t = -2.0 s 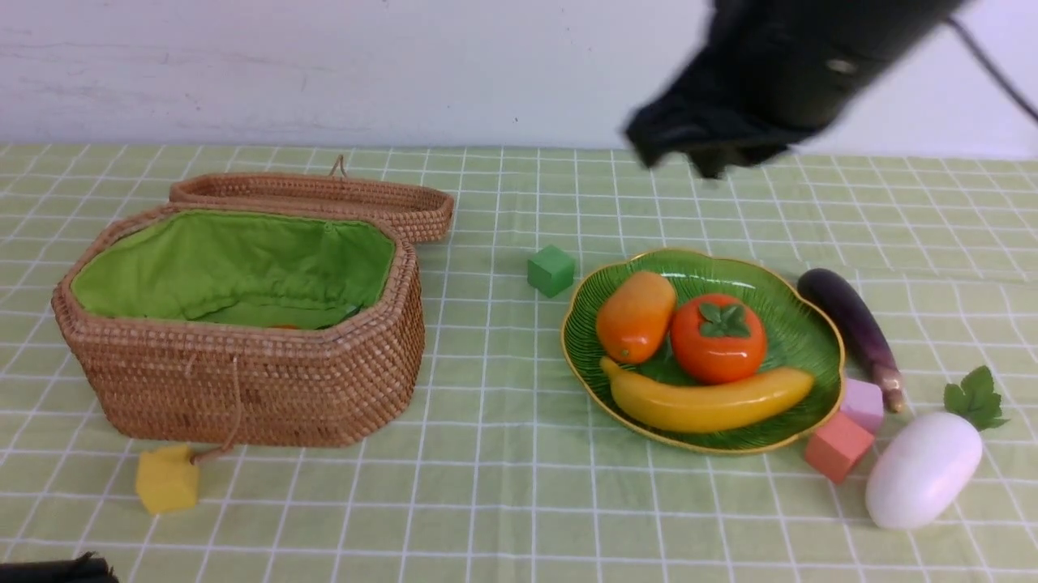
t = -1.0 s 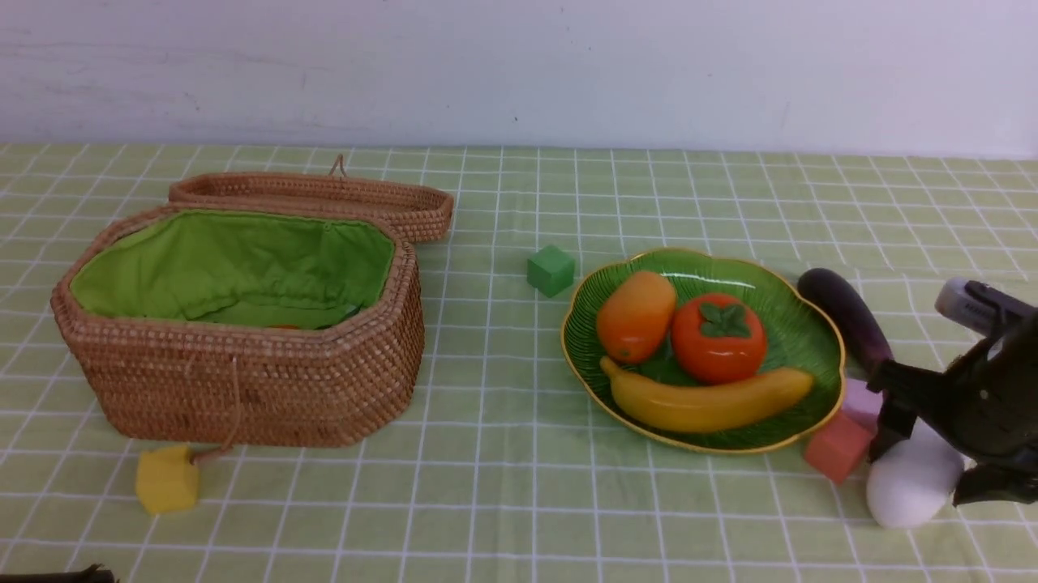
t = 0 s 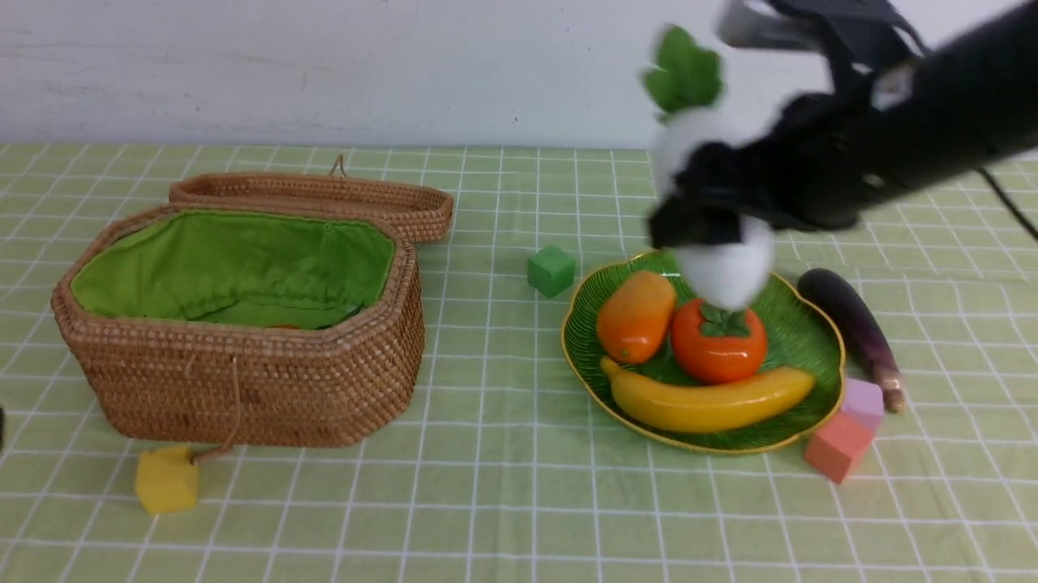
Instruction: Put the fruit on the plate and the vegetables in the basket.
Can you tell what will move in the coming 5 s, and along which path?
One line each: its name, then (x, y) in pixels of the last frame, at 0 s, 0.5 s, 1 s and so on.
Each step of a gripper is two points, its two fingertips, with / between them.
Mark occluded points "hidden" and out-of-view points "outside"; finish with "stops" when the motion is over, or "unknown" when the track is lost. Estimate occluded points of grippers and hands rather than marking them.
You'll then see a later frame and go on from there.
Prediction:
white radish with green leaves: (709, 191) (326, 147) (229, 297) (224, 337) stops
purple eggplant: (853, 327) (853, 327) (853, 327) (853, 327) (853, 327) (853, 327) (872, 302) (795, 153) (514, 204) (234, 255) (170, 280)
robot's right gripper: (653, 234)/(725, 227) (236, 166)/(306, 136) (269, 220)/(337, 177) (710, 101)/(710, 101) (900, 353)/(960, 358) (851, 357)/(910, 358) (857, 369)/(890, 369) (726, 167)/(760, 164) (260, 164)/(296, 145) (243, 217)/(311, 168) (549, 140)/(550, 140)

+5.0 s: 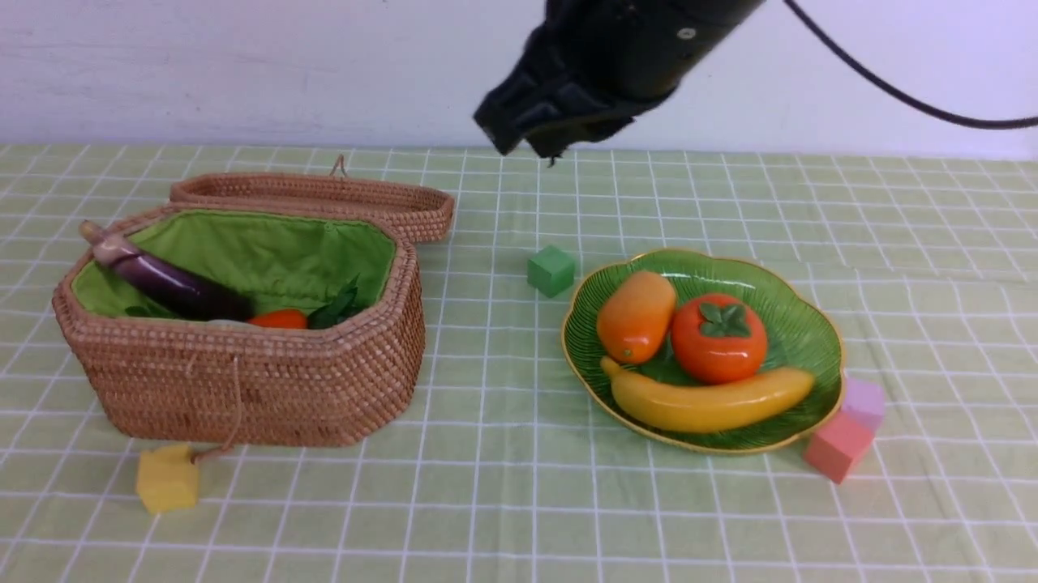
robot's left gripper: outside outside outside (35, 554)/(36, 555) (35, 553)/(36, 555) (34, 552)/(38, 556) (34, 552)/(39, 557) (34, 552)/(39, 557) outside outside outside
robot's right gripper: (549, 140)/(550, 140) (887, 492)/(891, 491) outside outside outside outside outside stops

